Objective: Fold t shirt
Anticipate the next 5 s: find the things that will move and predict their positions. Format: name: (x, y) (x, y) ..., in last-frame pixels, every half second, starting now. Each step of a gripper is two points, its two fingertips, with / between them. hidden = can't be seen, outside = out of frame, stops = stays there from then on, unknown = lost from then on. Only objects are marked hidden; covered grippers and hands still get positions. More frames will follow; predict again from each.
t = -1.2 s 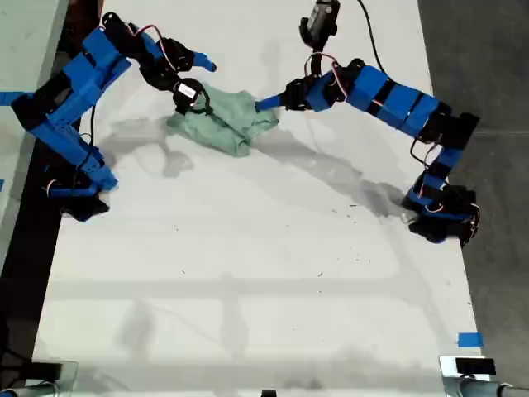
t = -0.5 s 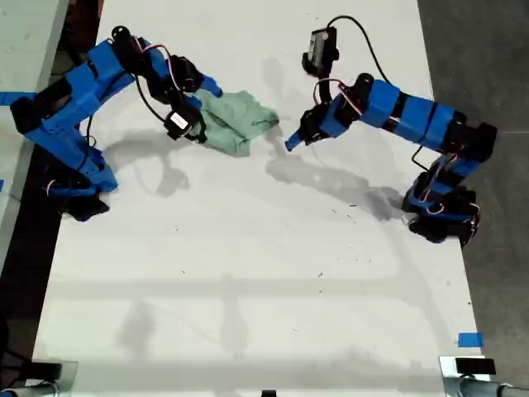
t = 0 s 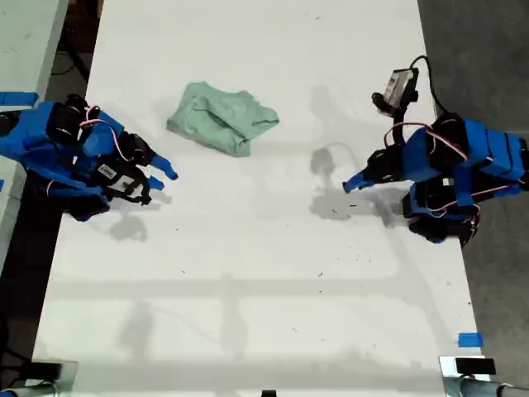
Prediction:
robot's left gripper: (166, 188)/(172, 183) (156, 212)/(157, 211) (166, 212)/(167, 211) (173, 205)/(174, 204) (180, 192)/(180, 192) (179, 197)/(183, 194) stops
robot's right gripper: (358, 187)/(351, 186) (370, 216)/(364, 215) (364, 225)/(358, 225) (362, 229)/(356, 230) stops

